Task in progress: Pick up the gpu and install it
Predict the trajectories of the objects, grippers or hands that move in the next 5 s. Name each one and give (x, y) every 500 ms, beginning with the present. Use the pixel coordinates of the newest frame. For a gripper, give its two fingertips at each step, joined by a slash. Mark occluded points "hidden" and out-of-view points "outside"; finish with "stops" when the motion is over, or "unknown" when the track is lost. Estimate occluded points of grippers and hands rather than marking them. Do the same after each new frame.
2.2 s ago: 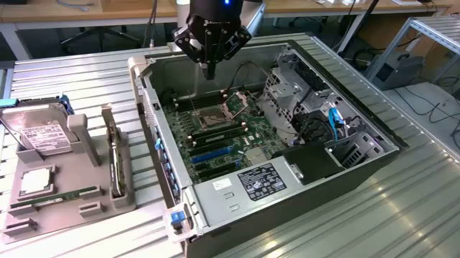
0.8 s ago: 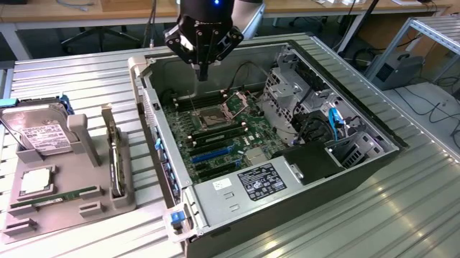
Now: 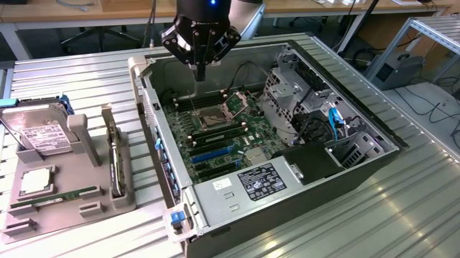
gripper: (200, 78)/(199, 78) (198, 78)/(198, 78) (197, 78)/(197, 78) (196, 78)/(196, 79) (195, 79)/(195, 79) (194, 79)/(194, 79) (193, 79)/(193, 79) (191, 79)/(191, 79) stops

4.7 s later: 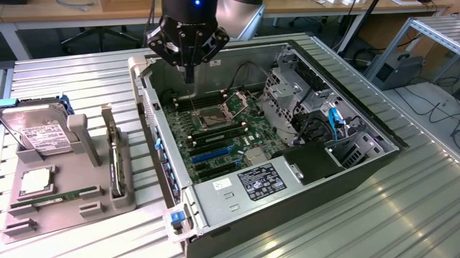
gripper: (189, 80)/(188, 80) (187, 80)/(187, 80) (182, 81)/(181, 81) (180, 81)/(180, 81) (178, 82)/(178, 82) (175, 82)/(175, 82) (172, 83)/(171, 83) (170, 83)/(170, 83) stops

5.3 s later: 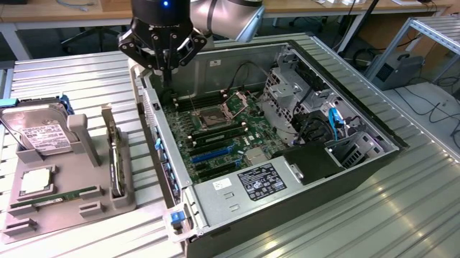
gripper: (167, 84)/(167, 84) (167, 84)/(166, 84) (166, 84)/(166, 84) (165, 84)/(164, 84) (164, 84)/(164, 84) (163, 84)/(163, 85) (162, 85)/(161, 85) (161, 85)/(160, 85) stops

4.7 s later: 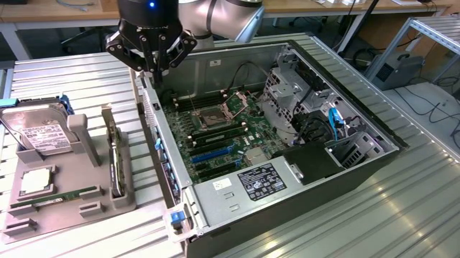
gripper: (158, 85)/(158, 86) (157, 86)/(157, 86) (156, 86)/(156, 86) (155, 86)/(155, 86) (154, 86)/(153, 86) (151, 87)/(151, 87) (150, 87)/(149, 87) (148, 87)/(148, 87) (147, 88)/(147, 88) (146, 88)/(145, 88) (143, 88)/(142, 89)

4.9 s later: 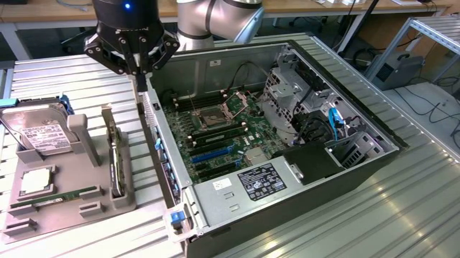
gripper: (143, 88)/(143, 88) (141, 89)/(141, 89) (139, 89)/(139, 89) (138, 89)/(138, 89) (137, 90)/(137, 90) (136, 90)/(135, 90) (135, 90)/(134, 90) stops

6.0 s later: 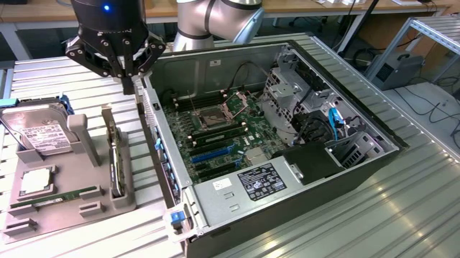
gripper: (130, 91)/(129, 91) (128, 92)/(128, 92) (126, 92)/(126, 92) (124, 92)/(124, 92) (123, 93)/(123, 93) (122, 93)/(122, 93) (121, 93)/(120, 93) (119, 94)/(119, 94) (118, 94)/(117, 94) (115, 94)/(115, 95) (113, 95)/(113, 95)

